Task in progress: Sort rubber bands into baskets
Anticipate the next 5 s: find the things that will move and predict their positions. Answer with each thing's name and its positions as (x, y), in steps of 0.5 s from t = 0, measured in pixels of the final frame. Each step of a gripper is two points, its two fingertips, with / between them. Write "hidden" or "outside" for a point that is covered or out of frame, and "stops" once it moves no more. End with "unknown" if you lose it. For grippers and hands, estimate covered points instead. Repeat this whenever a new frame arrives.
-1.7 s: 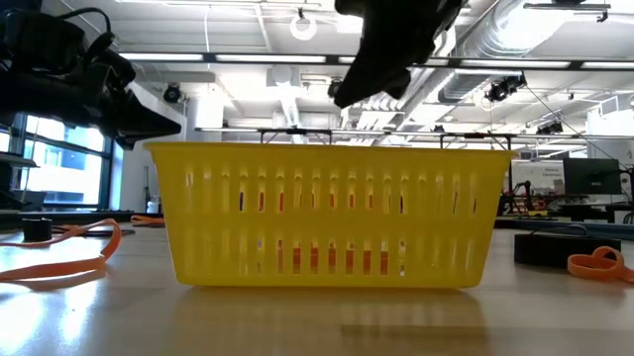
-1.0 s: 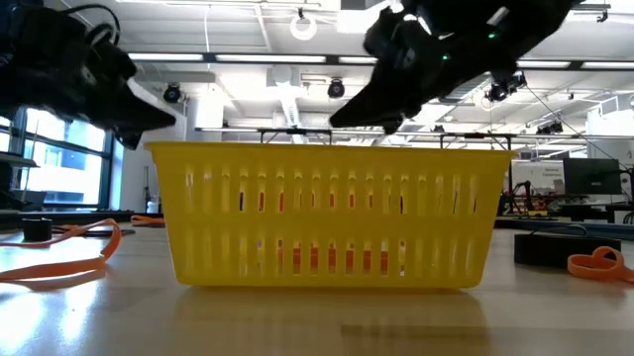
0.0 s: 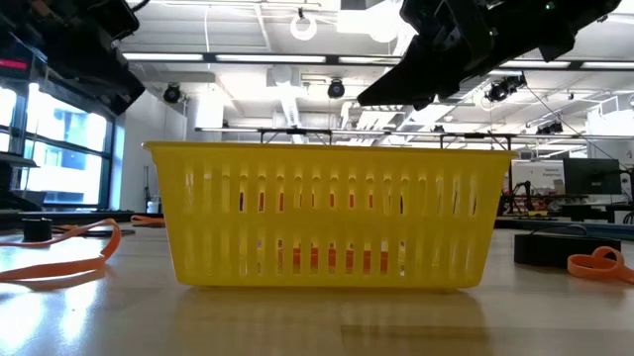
wide black rubber band: (37, 230) (37, 230) (37, 230) (33, 230) (40, 219) (148, 178) (267, 141) hidden hidden hidden hidden
robot's left gripper: (135, 90)/(135, 90) (92, 167)/(89, 165) (68, 196)/(52, 194) (21, 239)/outside (48, 219)/(47, 219) (167, 170)/(167, 170) (267, 143)/(267, 143) (313, 157)/(313, 157) (307, 192)/(307, 192) (307, 206)/(307, 206) (314, 203)/(315, 204)
robot's right gripper: (360, 100)/(360, 100) (365, 92)/(365, 92) (364, 90)/(364, 90) (364, 90)/(364, 90) (364, 90)/(364, 90) (364, 92)/(364, 92) (356, 127)/(356, 127) (351, 141)/(351, 141) (348, 136)/(348, 136) (350, 138)/(350, 138) (351, 140)/(351, 140)

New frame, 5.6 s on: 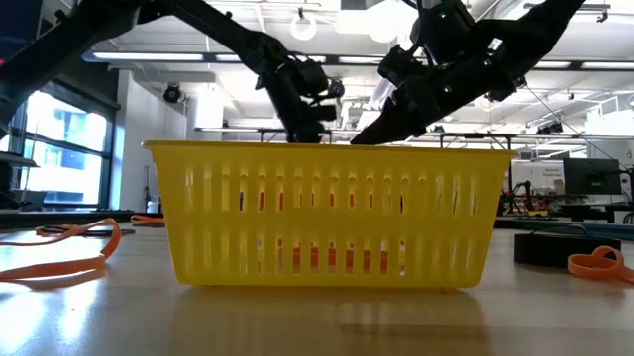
robot's left gripper: (318, 168)/(320, 169) (344, 155)/(344, 155) (329, 136)/(329, 136) (292, 125)/(292, 125) (281, 120)/(281, 120) (274, 127)/(274, 127) stops
robot's right gripper: (351, 143)/(351, 143) (347, 136)/(347, 136) (351, 138)/(351, 138) (372, 174)/(372, 174) (398, 192)/(403, 194) (397, 227)/(403, 225) (398, 224)/(398, 224) (371, 150)/(371, 150) (360, 89)/(360, 89) (350, 37)/(350, 37) (360, 99)/(360, 99)

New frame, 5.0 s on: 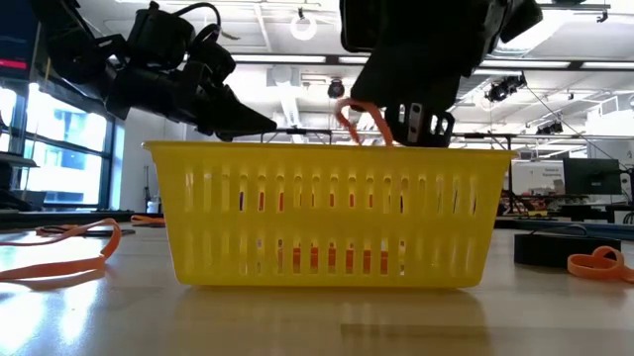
long orange rubber band: (369, 133) (366, 127) (377, 153) (361, 116) (398, 125) (355, 172) (333, 208) (342, 230) (352, 252) stops
robot's left gripper: (276, 127)/(276, 127) (276, 128)/(276, 128) (276, 128)/(276, 128) (276, 128)/(276, 128) (276, 129)/(276, 129) (276, 130)/(276, 130) (276, 132)/(276, 132) (275, 135)/(275, 135) (235, 158)/(235, 158) (223, 181)/(223, 181) (221, 208)/(227, 208)
robot's right gripper: (360, 99)/(360, 99) (352, 88)/(352, 88) (358, 115)/(358, 115) (350, 78)/(350, 78) (360, 94)/(360, 94) (325, 171)/(325, 171) (318, 192)/(326, 197) (316, 125)/(346, 151) (358, 144)/(359, 145) (346, 113)/(346, 113) (355, 105)/(355, 105)

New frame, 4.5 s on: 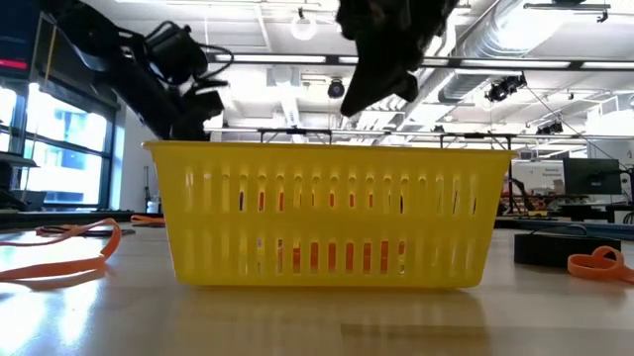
curled orange rubber band: hidden hidden hidden hidden hidden (266, 74) (277, 95) (266, 127) (271, 191) (277, 193) (244, 250)
robot's left gripper: (223, 181)/(223, 181) (221, 208)/(227, 208) (226, 219)/(230, 220) (232, 207)/(232, 207) (242, 120)/(242, 120) (276, 60)/(276, 60) (290, 92)/(290, 92) (252, 100)/(252, 100) (278, 178)/(278, 178) (284, 181)/(275, 183) (295, 152)/(279, 154)
robot's right gripper: (346, 113)/(346, 113) (355, 105)/(355, 105) (349, 98)/(349, 98) (348, 97)/(348, 97) (367, 83)/(367, 83) (370, 85)/(370, 85) (382, 91)/(382, 91) (388, 76)/(388, 76) (392, 81)/(392, 81) stops

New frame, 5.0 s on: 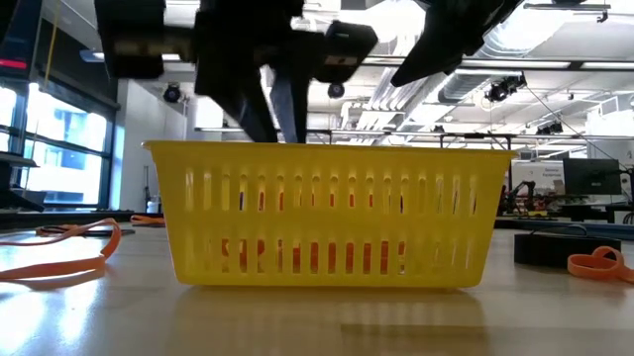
thin black rubber band: (87, 233) (87, 233) (87, 233) (87, 233) (87, 233) (87, 233) (87, 232) (109, 224) (199, 166) (287, 123) (330, 147)
robot's left gripper: (295, 152)/(279, 154) (281, 98)/(281, 98) (197, 110)/(197, 110) (128, 160)/(128, 160) (120, 194)/(115, 196) (114, 222)/(110, 225) (122, 231)/(120, 234) (135, 215)/(135, 215) (220, 137)/(220, 137) (295, 103)/(295, 103) (331, 130)/(331, 130)
robot's right gripper: (394, 83)/(394, 83) (393, 83)/(393, 83) (385, 74)/(385, 74) (376, 73)/(376, 73) (372, 84)/(372, 84) (372, 83)/(372, 83) (372, 84)/(372, 84) (377, 90)/(377, 90) (381, 105)/(381, 105) (392, 120)/(392, 120) (395, 121)/(395, 121)

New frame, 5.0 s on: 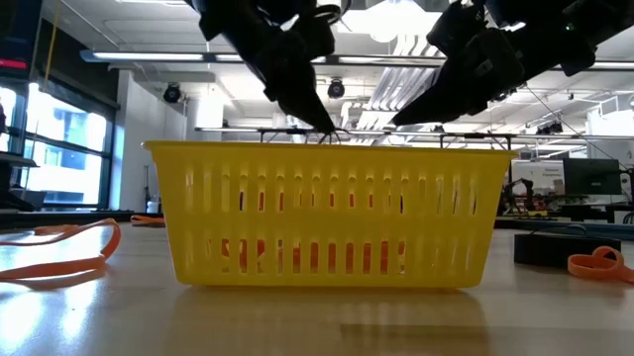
robot's left gripper: (331, 130)/(331, 130) (336, 155)/(336, 155) (346, 158)/(346, 158) (329, 185)/(329, 185) (320, 191)/(319, 191) (299, 175)/(293, 176) (177, 87)/(156, 77) outside outside outside outside

